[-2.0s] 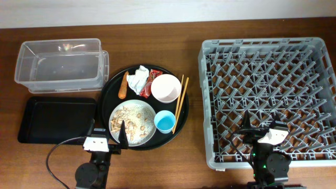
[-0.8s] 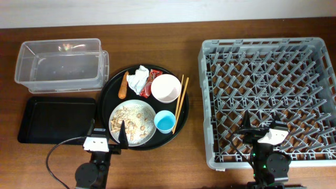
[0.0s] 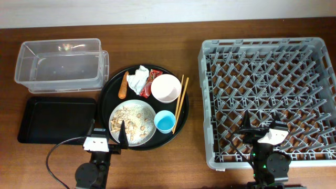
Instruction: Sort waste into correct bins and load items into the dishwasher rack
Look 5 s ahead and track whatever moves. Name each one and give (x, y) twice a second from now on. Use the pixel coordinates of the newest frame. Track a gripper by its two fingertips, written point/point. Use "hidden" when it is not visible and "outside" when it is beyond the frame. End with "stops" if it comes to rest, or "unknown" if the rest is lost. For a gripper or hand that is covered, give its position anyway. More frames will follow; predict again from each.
blue cup: (165, 121) (165, 121) (165, 121) (165, 121) (165, 121) (165, 118) (164, 100) (163, 88) (166, 91) (166, 91) (216, 103)
robot's left gripper: (94, 120)/(123, 121) (101, 119)/(129, 124) (100, 114)/(129, 121) (110, 82)/(138, 88) (140, 111)/(162, 116) (157, 117)/(159, 118) (144, 85)/(144, 85) (158, 86)/(158, 86) (162, 89)/(162, 89) (162, 89)/(162, 89) (154, 85)/(159, 86)
robot's right gripper: (247, 112)/(275, 116) (247, 111)/(275, 116) (226, 120)/(252, 113) (230, 97)/(258, 93) (212, 95)/(234, 95) (210, 94)/(230, 95) (207, 95)/(226, 95) (175, 100)/(179, 85) (162, 105)/(165, 86) (163, 101)/(166, 87) (231, 88)/(243, 88)

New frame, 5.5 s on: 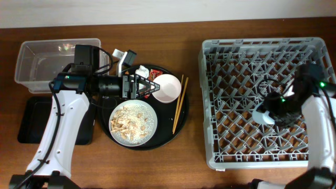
blue cup: (264, 115) hidden hidden hidden hidden (254, 117) stops
pale pink bowl: (166, 88) (166, 88) (166, 88) (171, 88) (212, 88) (273, 79) (284, 76) (272, 78) (261, 80) (258, 81) hidden
wooden chopstick: (178, 103) (178, 103) (178, 103) (177, 103) (168, 101) (164, 100) (164, 99) (164, 99) (164, 99) (170, 95) (204, 88)
wooden chopstick: (181, 106) (181, 106) (181, 106) (180, 105) (173, 105) (166, 104) (164, 104) (164, 104) (164, 104) (169, 105) (171, 105)
robot's left gripper: (150, 86)/(159, 87) (145, 89)/(157, 88) (73, 89)/(106, 86) (73, 93)/(106, 90) stops
robot's right gripper: (258, 110)/(271, 119) (218, 96)/(234, 98) (171, 86)/(182, 86) (179, 91)/(180, 91) (209, 79)/(209, 79) (303, 79)/(303, 79) (278, 79)/(282, 79) (179, 84)/(188, 82) (160, 98)/(164, 98) (172, 96)/(172, 96) (208, 79)/(208, 79)

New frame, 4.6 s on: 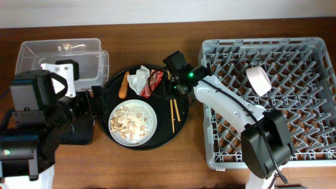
wooden chopstick: (173, 93) (216, 87) (213, 103) stops
wooden chopstick: (171, 105) (171, 105) (171, 105) (171, 105) (170, 86) (208, 97) (216, 100) stops
robot's left gripper: (73, 94)/(106, 90) (73, 94)/(106, 91) (73, 94)/(106, 91) (73, 94)/(106, 91) (73, 94)/(106, 91) (73, 94)/(106, 91) (73, 94)/(106, 91) (73, 94)/(106, 91) (73, 94)/(106, 91) (73, 94)/(106, 91) (65, 80)/(104, 85)
robot's right gripper: (172, 91)/(173, 91) (215, 85)/(215, 85) (168, 99)/(176, 97) (171, 106)/(176, 106) (171, 88)/(171, 88) (210, 93)/(222, 92) (196, 99)/(224, 89) (231, 111)/(261, 104) (226, 118)/(253, 112) stops

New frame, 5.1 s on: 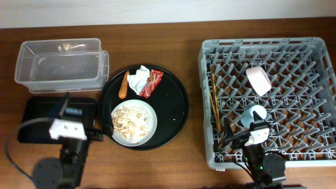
crumpled white napkin: (138, 79) (138, 79) (138, 79) (138, 79) (138, 79) (138, 79) hidden hidden hidden (77, 69) hidden
red wrapper: (151, 83) (151, 83) (151, 83) (151, 83) (151, 83) (151, 83) (152, 84) (153, 84) (154, 85) (145, 77) (105, 53)
robot's left gripper: (70, 91)/(107, 97) (87, 115)/(117, 118) (88, 118)/(117, 120) (95, 117)/(124, 122) (111, 78)/(134, 81) (133, 79)/(150, 81) (145, 85)/(145, 85) (90, 56)/(90, 56) (124, 69)/(139, 71) (152, 92)/(155, 93) (97, 57)/(97, 57)

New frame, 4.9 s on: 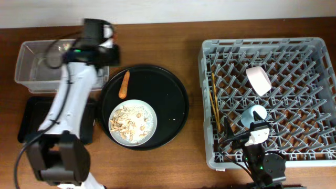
red wrapper: (112, 47) (91, 66) stops
orange carrot: (124, 86) (124, 86) (122, 85) (108, 92) (66, 126) (74, 130) stops
light grey plate: (133, 123) (133, 123) (133, 123) (134, 123) (134, 123) (134, 123) (134, 123) (134, 123) (106, 115) (78, 108) (70, 104)
rice and food scraps: (130, 124) (130, 124) (131, 124) (131, 124) (131, 124) (131, 124) (131, 124) (131, 124) (104, 119) (77, 114) (71, 120)
robot's left gripper: (111, 56)/(111, 56) (103, 74)/(116, 72) (118, 90)/(127, 91) (111, 83)/(115, 84) (70, 133)/(75, 126) (138, 113)/(150, 114) (159, 133)/(161, 134) (154, 127)/(160, 130) (155, 115)/(155, 115) (105, 99)/(105, 99) (82, 94)/(82, 94)

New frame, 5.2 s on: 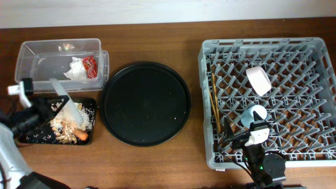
light grey plate: (67, 103) (99, 80) (155, 70) (216, 75) (221, 86) stops
robot's left gripper: (69, 97)/(69, 97) (76, 102)/(76, 102) (181, 65)/(181, 65) (213, 67)/(216, 65) (160, 80)/(181, 81) (77, 95)/(111, 90) (85, 119)/(115, 119) (89, 120)/(118, 121) stops

